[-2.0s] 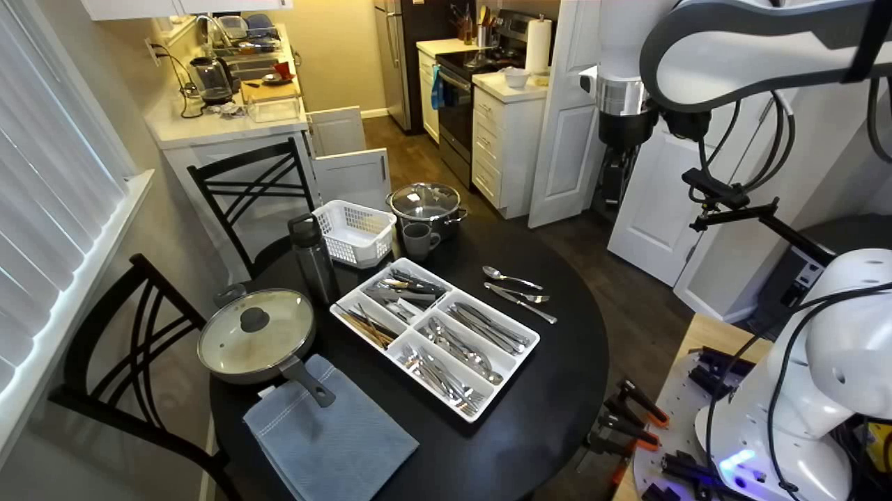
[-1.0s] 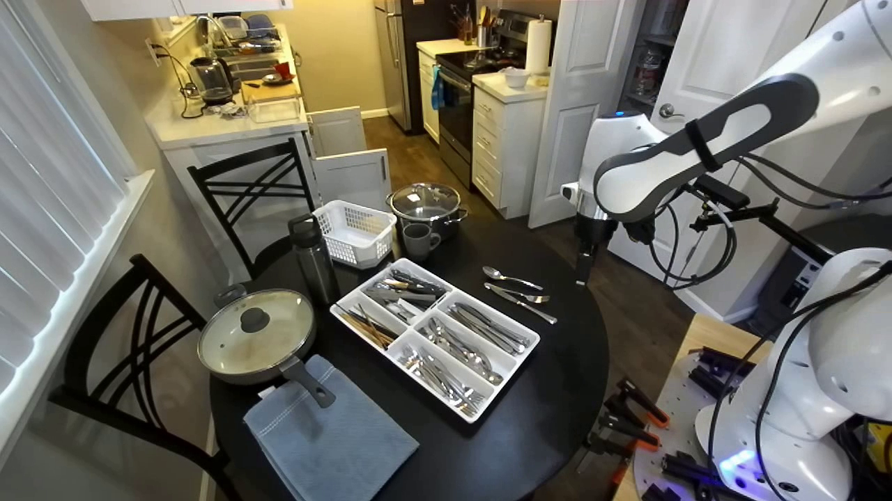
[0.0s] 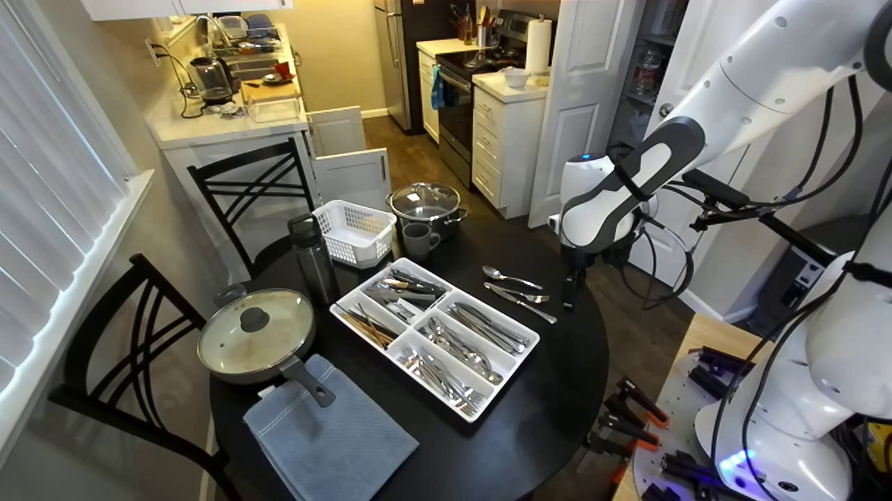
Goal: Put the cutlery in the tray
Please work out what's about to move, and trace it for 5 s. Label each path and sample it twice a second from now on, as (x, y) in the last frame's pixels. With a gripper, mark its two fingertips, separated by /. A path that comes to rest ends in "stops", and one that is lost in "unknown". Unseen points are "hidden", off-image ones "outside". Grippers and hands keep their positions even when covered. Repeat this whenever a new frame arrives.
silver table knife: (520, 302) (520, 302) (520, 302) (520, 302) (520, 302) (521, 303) (510, 281) (504, 289) (505, 308) stops
gripper: (579, 291)/(569, 312) (569, 296)/(553, 316) (555, 305)/(539, 323) (547, 308)/(531, 322) (539, 309)/(531, 315) (534, 311)/(530, 315) (522, 292)/(518, 296) (512, 296)/(508, 300) (512, 314)/(509, 318) (527, 289)/(519, 298) (546, 300)/(527, 315)

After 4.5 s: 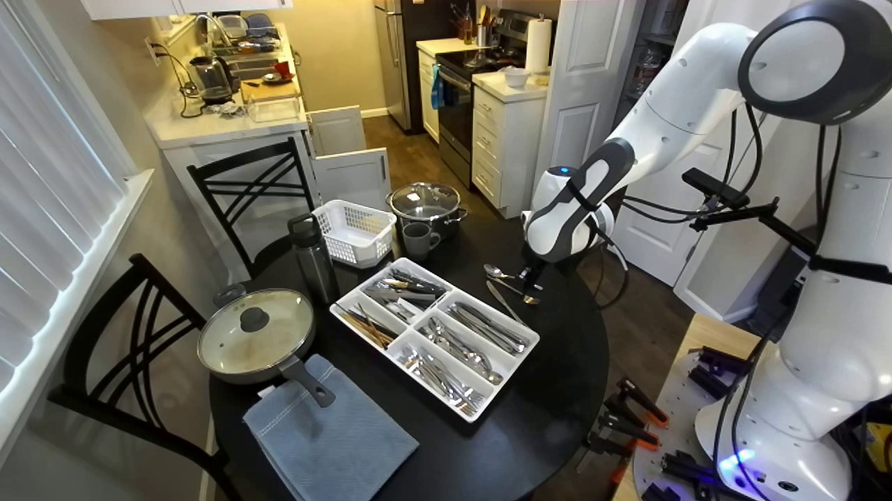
silver fork: (516, 289) (516, 289) (516, 289) (516, 289) (514, 289) (514, 289) (514, 289) (514, 289) (514, 289) (520, 288) (536, 289)
gripper: (529, 288)/(520, 298) (546, 301)/(526, 317) (540, 310)/(516, 322) (531, 310)/(513, 318) (519, 310)/(513, 313) (517, 308)/(512, 310) (508, 283)/(501, 286) (522, 294)/(504, 304) (535, 300)/(512, 314) (530, 306)/(517, 314) (524, 307)/(521, 309)

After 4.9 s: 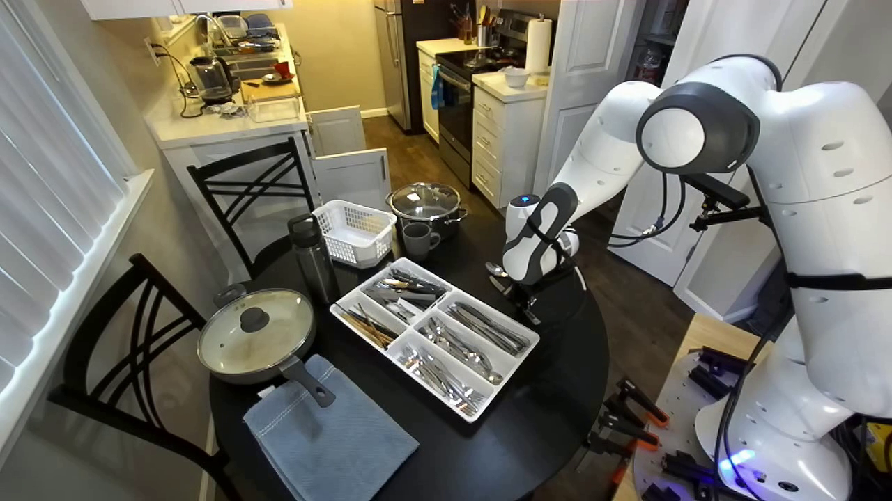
silver table knife: (513, 301) (510, 294) (506, 293) (501, 303) (495, 313) (493, 317) (491, 320) stops
gripper: (524, 307)/(520, 309) (524, 307)/(520, 308) (511, 289)/(508, 291) (499, 296)/(496, 298) (504, 317)/(501, 319) (514, 322)/(509, 326) (522, 302)/(509, 314) (538, 262)/(529, 282) (524, 285)/(525, 308) (538, 287)/(545, 309) (549, 288)/(558, 309)

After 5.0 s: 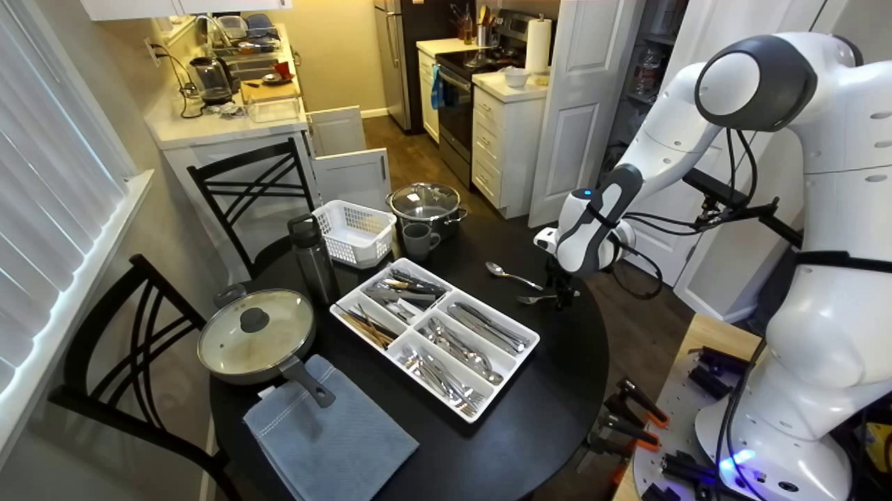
silver fork: (546, 296) (546, 296) (542, 297) (537, 297) (535, 301) (538, 312) (543, 323) (538, 329) (526, 332) (506, 334) (483, 340)
gripper: (549, 288)/(558, 309) (547, 294)/(555, 314) (545, 298)/(549, 307) (539, 306)/(539, 308) (528, 298)/(528, 300) (532, 310)/(532, 312) (536, 322)/(535, 324) (540, 325)/(539, 327) (528, 323)/(526, 325) (498, 323)/(495, 324) (474, 326)/(471, 327)

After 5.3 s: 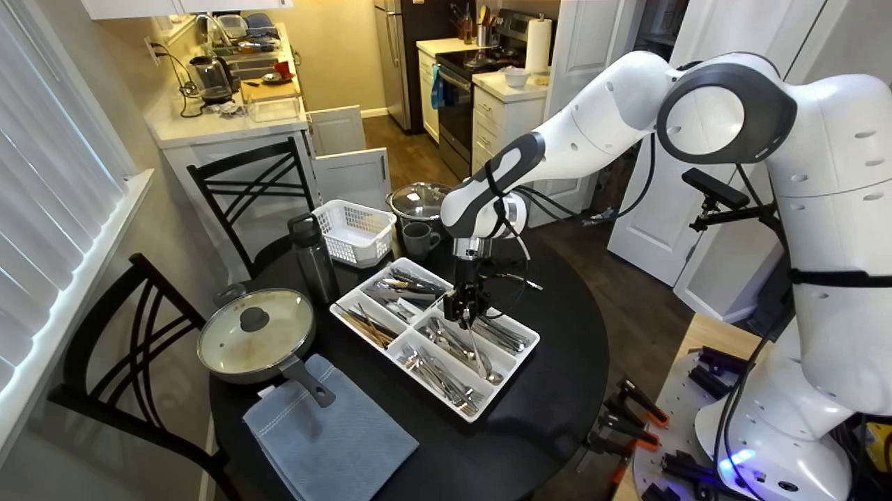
silver fork: (474, 345) (465, 353) (457, 365) (449, 374) (445, 380) stops
gripper: (466, 332)/(464, 333) (460, 342)/(457, 343) (451, 356)/(448, 357) (446, 365)/(441, 367) (451, 347)/(434, 354) (468, 293)/(448, 306) (492, 267)/(480, 286) (512, 266)/(500, 284) (522, 269)/(510, 286) (526, 278)/(516, 290) (521, 281)/(517, 285)

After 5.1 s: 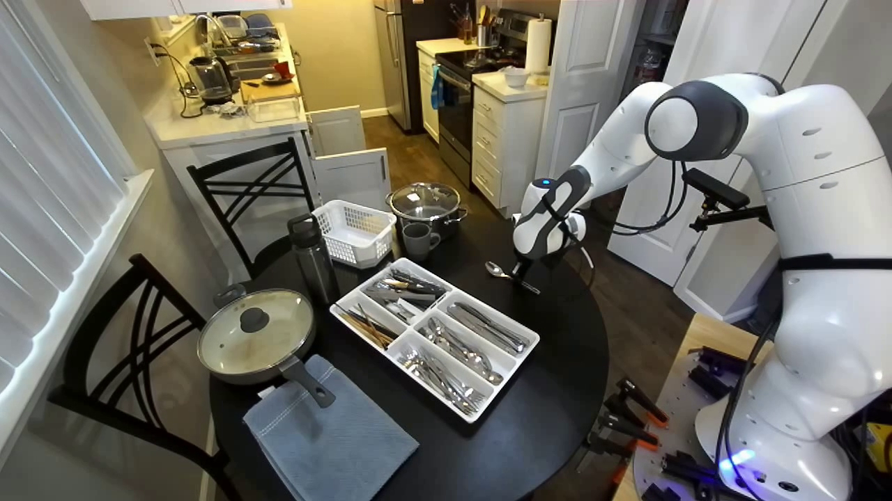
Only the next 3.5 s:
silver spoon: (510, 277) (493, 281) (472, 279) (468, 308) (486, 330) (482, 334) (476, 346) (474, 351)
gripper: (519, 282)/(517, 285) (502, 285)/(500, 287) (479, 284)/(477, 286) (477, 317)/(475, 319) (492, 333)/(489, 335) (486, 335)/(484, 337) (487, 334)/(477, 343) (488, 323)/(469, 339)

